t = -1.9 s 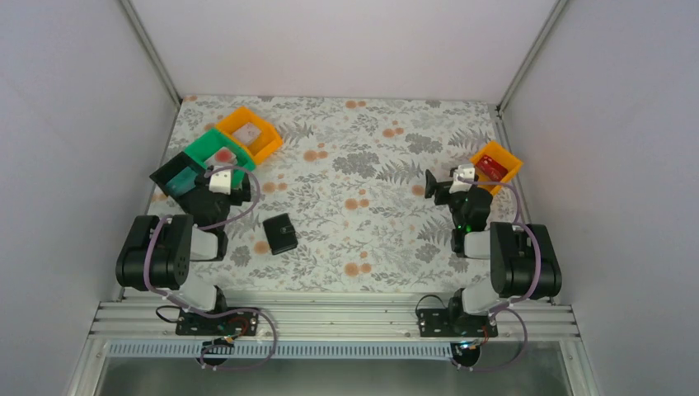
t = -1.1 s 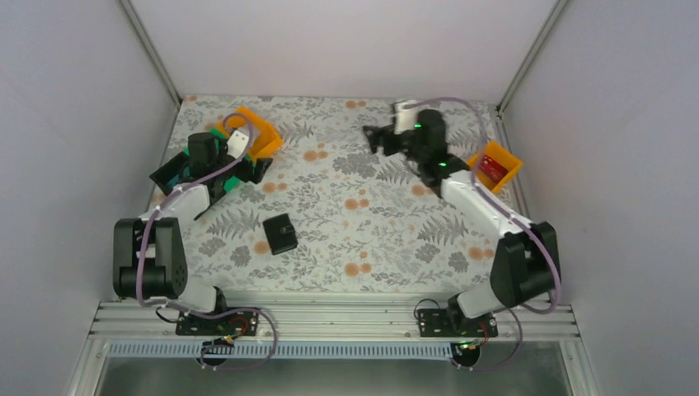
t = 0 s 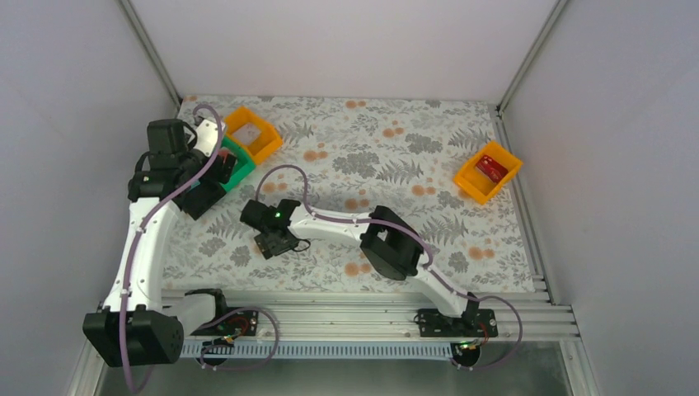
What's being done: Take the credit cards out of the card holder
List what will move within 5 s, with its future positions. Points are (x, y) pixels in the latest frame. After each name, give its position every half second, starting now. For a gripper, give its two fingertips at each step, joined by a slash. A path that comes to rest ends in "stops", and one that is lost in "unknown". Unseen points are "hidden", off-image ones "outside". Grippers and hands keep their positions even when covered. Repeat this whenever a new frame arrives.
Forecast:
black card holder: (280, 233) (280, 233) (275, 189) (269, 120) (262, 118) (258, 121) (256, 123) (255, 123) (261, 129) (265, 143) (268, 161)
robot's left gripper: (199, 140)/(235, 156) (201, 144)/(237, 159) (213, 119)/(247, 136) (249, 106)/(266, 127) (265, 119)/(266, 120) (257, 118)/(259, 120) (255, 122)/(258, 123) (256, 120)/(258, 122) (261, 127)/(263, 129) (264, 140)/(266, 142) (268, 164)/(269, 169)
robot's right gripper: (268, 247)/(297, 231) (275, 243)/(296, 232) (270, 187)/(293, 177) (261, 130)/(288, 120) (252, 139)/(282, 121) (293, 121)/(318, 106) (256, 129)/(269, 120) (264, 121)/(271, 117) (287, 107)/(288, 106) (300, 144)/(312, 132) (296, 153)/(304, 135)

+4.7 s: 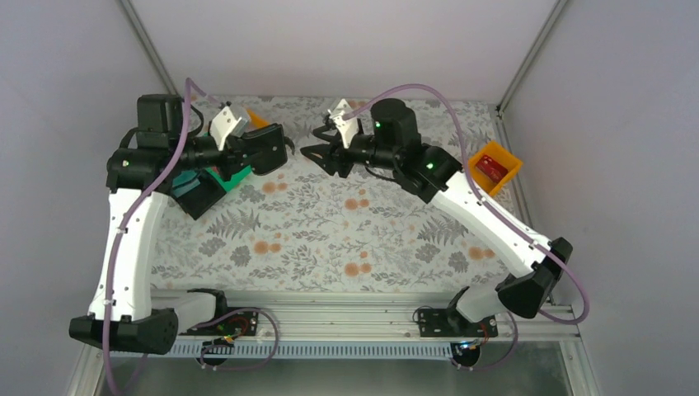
black card holder: (266, 149) (269, 167) (270, 176) (267, 170) (265, 164) (264, 168) (267, 184) (268, 190) (269, 191) (271, 190) (275, 178)
robot's left gripper: (266, 144)/(268, 147) (269, 168)/(270, 173) (271, 175)/(272, 180) (268, 179)/(269, 184) (258, 146)/(261, 150) (266, 163)/(268, 168) (268, 178)/(268, 183) (268, 183)/(269, 188) (270, 186)/(270, 191) (272, 188)/(273, 193) (269, 162)/(275, 192)
robot's right gripper: (302, 149)/(313, 132) (293, 161)/(298, 142) (288, 174)/(289, 150) (286, 188)/(287, 155) (265, 170)/(287, 139) (279, 173)/(293, 148) (287, 185)/(293, 158) (289, 188)/(294, 162) (290, 186)/(296, 160) (280, 201)/(282, 174) (281, 187)/(282, 183)

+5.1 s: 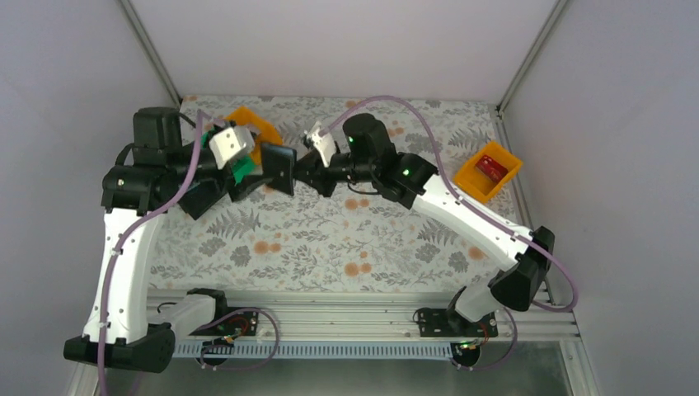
black card holder: (278, 168) (281, 144) (280, 128) (277, 130) (281, 145) (284, 156) (283, 159) (282, 159) (282, 151) (276, 134) (276, 139)
robot's left gripper: (255, 135)/(273, 174) (254, 117)/(280, 148) (260, 115)/(286, 142) (245, 115)/(266, 138) (271, 145)/(271, 145) (275, 156)/(275, 157) (274, 158)/(274, 158) (275, 160)/(275, 160) (271, 147)/(276, 170) (264, 126)/(279, 162) (273, 145)/(273, 146)
robot's right gripper: (287, 171)/(289, 168) (294, 131)/(297, 131) (283, 133)/(286, 133) (290, 142)/(293, 141) (291, 156)/(294, 153) (309, 182)/(318, 160) (308, 176)/(312, 156) (292, 165)/(295, 156) (284, 164)/(286, 160) (285, 137)/(288, 134) (276, 146)/(280, 142)

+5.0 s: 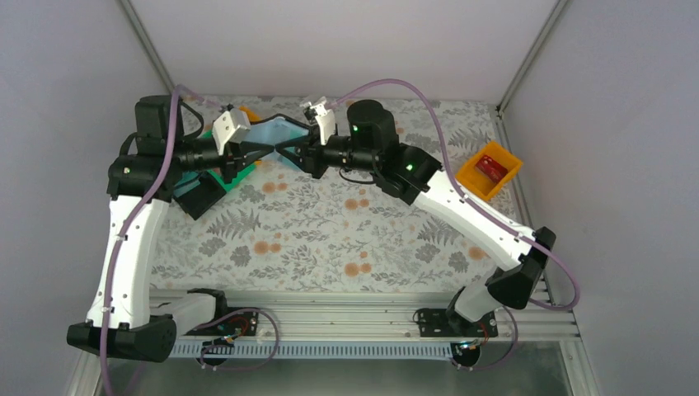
robot's left gripper: (273, 146)/(273, 146) (272, 153)/(272, 154) (272, 159)/(272, 159) (272, 158)/(272, 158) (271, 156)/(271, 156) (271, 157)/(271, 157) (270, 157)/(270, 157) (270, 147)/(270, 147) (271, 150)/(271, 151) (257, 122)/(275, 156) (255, 116)/(278, 146)
robot's right gripper: (275, 147)/(281, 142) (308, 161)/(317, 143) (311, 155)/(320, 138) (309, 165)/(318, 140) (310, 168)/(314, 153) (308, 158)/(311, 147) (299, 162)/(304, 141) (292, 158)/(300, 138) (281, 156)/(289, 141) (296, 132)/(298, 131) (269, 142)/(272, 141)

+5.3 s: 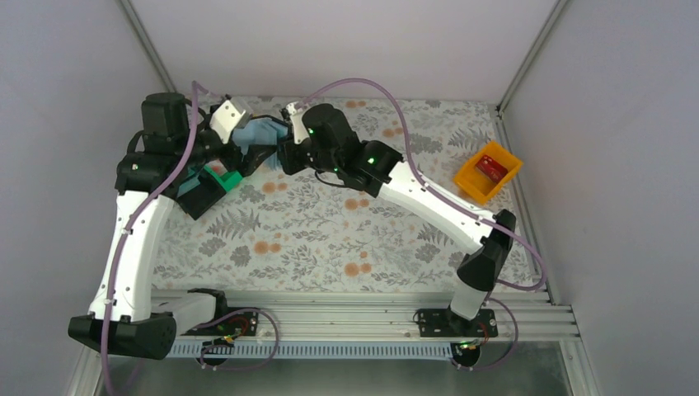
black card holder: (262, 137) (268, 140) (274, 152) (282, 165) (283, 169) (260, 149) (274, 163) (274, 161) (272, 169) (272, 175) (273, 175)
teal credit card: hidden (261, 139) (259, 152) (264, 167) (265, 172) (253, 156) (261, 173) (261, 174) (266, 176) (271, 180) (273, 180)
robot's left gripper: (250, 118)/(275, 146) (241, 116)/(268, 145) (248, 127)/(266, 153) (263, 154)/(268, 182) (264, 169)/(264, 171) (252, 153)/(253, 154) (260, 169)/(260, 171) (260, 167)/(260, 169) (260, 163)/(261, 172) (261, 169)/(262, 175) (261, 171)/(261, 172)
robot's right gripper: (269, 145)/(272, 144) (279, 145)/(281, 144) (286, 157)/(288, 155) (294, 169)/(295, 166) (298, 173)/(300, 166) (338, 141)/(345, 134) (281, 180)/(281, 172) (275, 174)/(275, 169) (274, 173)/(274, 172) (280, 176)/(280, 176) (286, 181)/(286, 174)

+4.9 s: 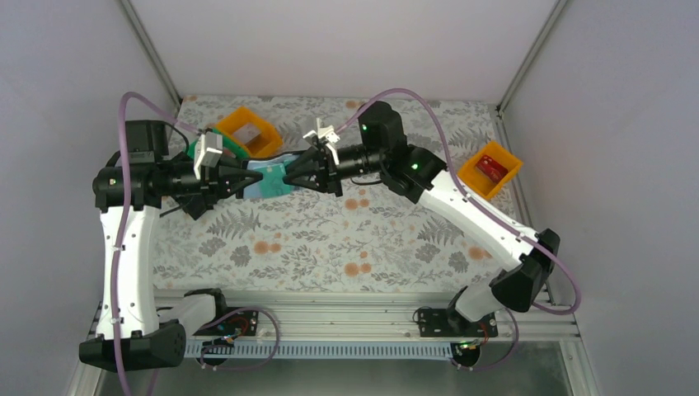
black card holder: (273, 175) (276, 172) (275, 171) (275, 168) (277, 166) (274, 166) (273, 168) (304, 186) (331, 205) (329, 222) (329, 222)
teal credit card: (273, 180) (273, 177) (272, 177) (272, 174) (274, 171) (283, 164) (301, 150) (342, 126) (354, 122) (346, 131) (345, 143)
robot's left gripper: (262, 172)/(262, 173) (261, 169)/(261, 170) (260, 169)/(260, 170) (259, 169)/(259, 170) (261, 170)/(261, 176) (261, 170)/(261, 171) (260, 169)/(260, 169) (287, 182)/(287, 183) (326, 203)/(326, 203) (297, 195)/(306, 200) (277, 126)/(291, 154)
robot's right gripper: (284, 179)/(284, 173) (290, 183)/(290, 178) (287, 186)/(287, 175) (284, 181)/(284, 181) (290, 180)/(290, 179) (292, 178)/(292, 177) (315, 162)/(315, 161) (361, 133)/(361, 133) (362, 135)/(362, 135) (356, 144)/(357, 144) (349, 158)/(350, 157)

